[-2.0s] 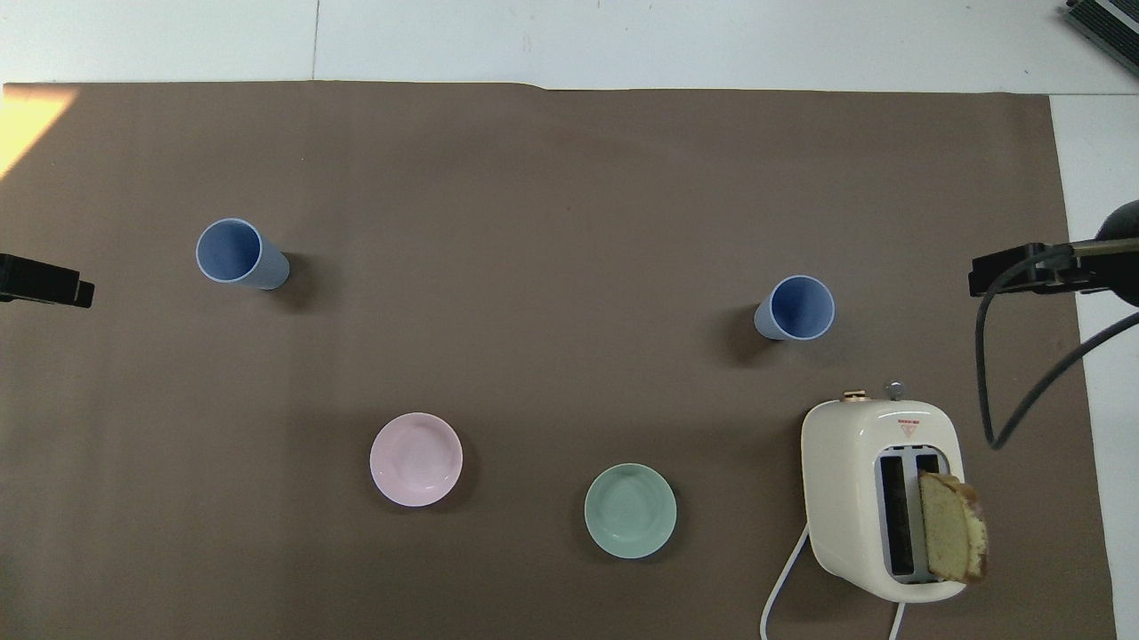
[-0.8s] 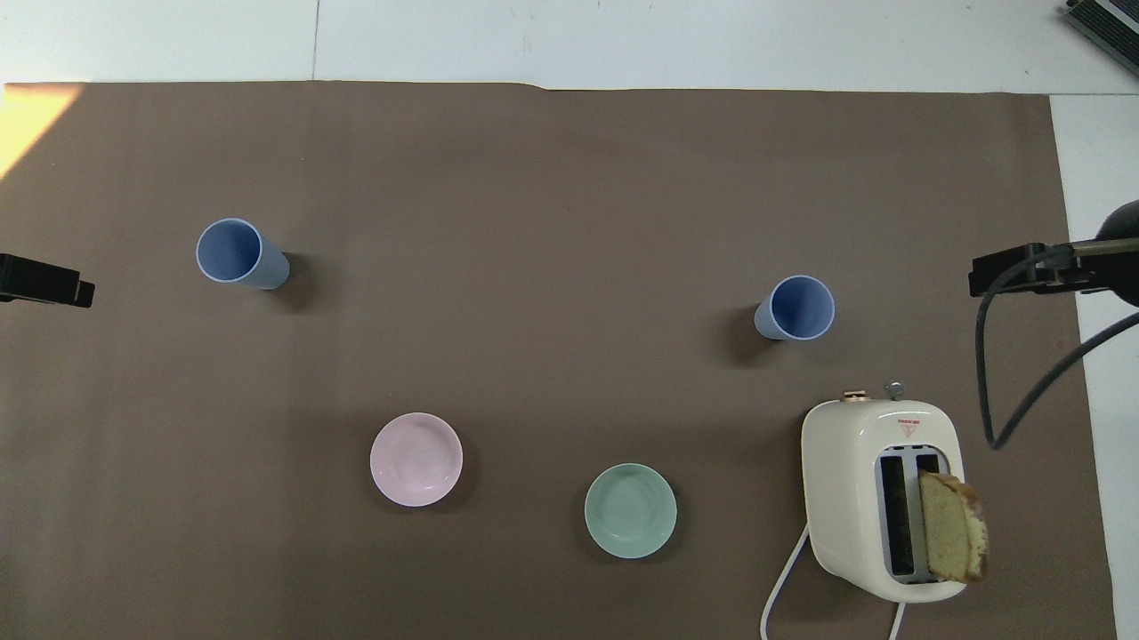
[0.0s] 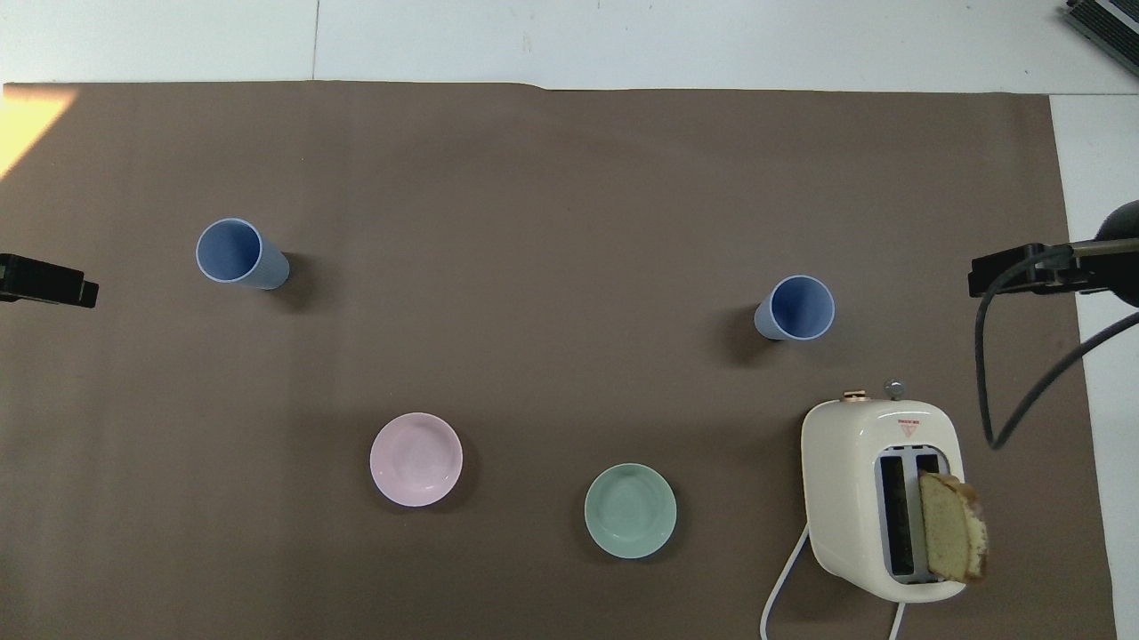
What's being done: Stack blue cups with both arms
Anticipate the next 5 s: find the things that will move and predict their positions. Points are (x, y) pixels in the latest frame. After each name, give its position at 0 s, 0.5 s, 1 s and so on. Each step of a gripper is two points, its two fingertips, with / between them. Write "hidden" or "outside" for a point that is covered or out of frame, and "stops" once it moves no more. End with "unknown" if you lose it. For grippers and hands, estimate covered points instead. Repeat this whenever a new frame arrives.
left gripper: (96, 288)/(94, 304) (98, 288)/(96, 304) (100, 288)/(98, 304) (101, 288)/(98, 304) (101, 288)/(98, 304) (101, 288)/(98, 304) (103, 288)/(100, 304) (110, 288)/(107, 304) (112, 282)/(109, 298) (122, 254)/(120, 270) (144, 241)/(141, 256)

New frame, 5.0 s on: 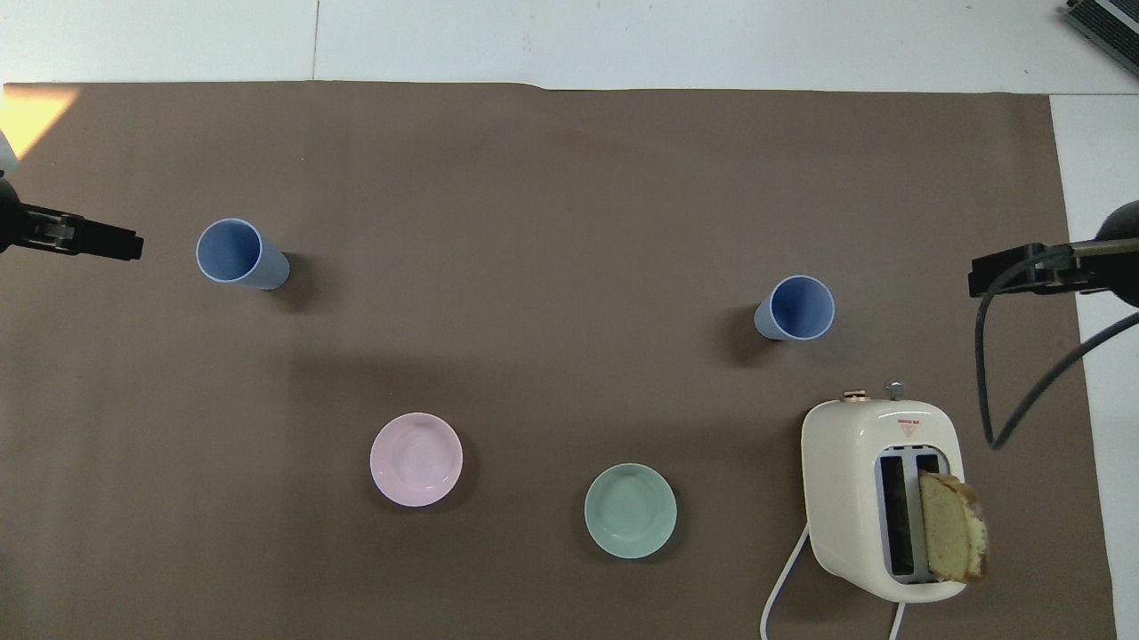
blue cup: (240, 254) (240, 254) (240, 254) (241, 254) (280, 257) (388, 268) (431, 274) (494, 308) (520, 322) stops
left gripper: (142, 242)/(139, 256) (186, 231)/(182, 247) (223, 230)/(222, 246) (235, 248)/(233, 262) (269, 249)/(268, 260) (387, 261)/(385, 272) (434, 267)/(432, 278) (508, 300)/(506, 309) (476, 274)/(475, 291) (337, 252)/(337, 271) (196, 244)/(194, 262)
right gripper: (970, 274)/(972, 293) (970, 274)/(972, 293) (970, 274)/(972, 293) (970, 274)/(972, 293) (970, 274)/(972, 293) (970, 274)/(972, 293) (970, 274)/(972, 293) (970, 274)/(972, 293) (949, 271)/(951, 291) (898, 278)/(900, 299) (846, 286)/(849, 306)

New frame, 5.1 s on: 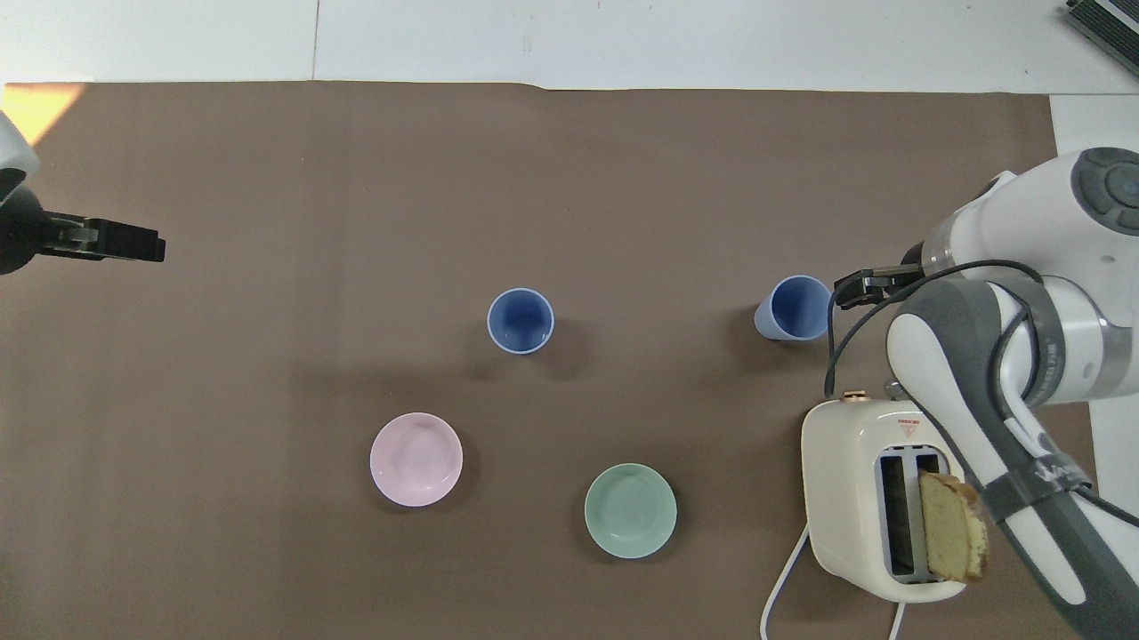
blue cup: (795, 309) (795, 309) (795, 309) (787, 304) (746, 270) (667, 259) (594, 282) (541, 303) (516, 306) (519, 306) (516, 315)
left gripper: (164, 242)/(162, 260) (121, 265)/(117, 283) (117, 276)/(113, 294) (118, 297)/(113, 316) stops
right gripper: (835, 288)/(838, 308) (804, 297)/(808, 315) (800, 297)/(804, 313) (794, 290)/(796, 302) (759, 252)/(760, 265) (674, 241)/(674, 255) (590, 268)/(590, 281) (529, 293)/(529, 306) (502, 297)/(502, 310) stops

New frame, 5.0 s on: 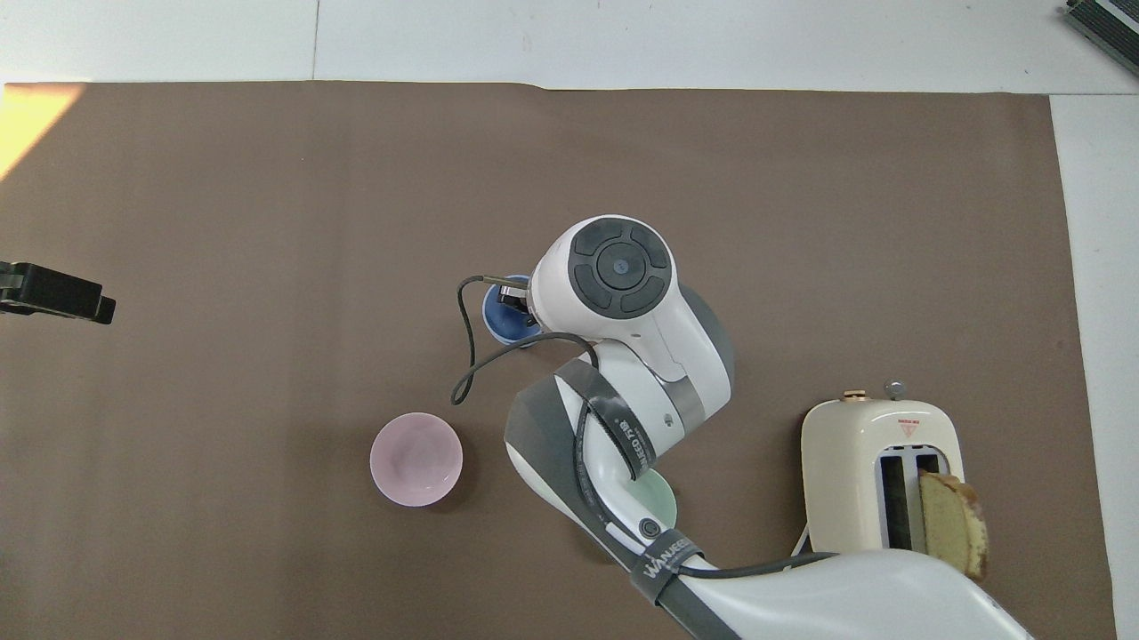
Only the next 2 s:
right gripper: (500, 292)/(500, 302) (493, 284)/(493, 302) (597, 247)/(597, 269) (804, 256)/(807, 277) (911, 259)/(913, 281)

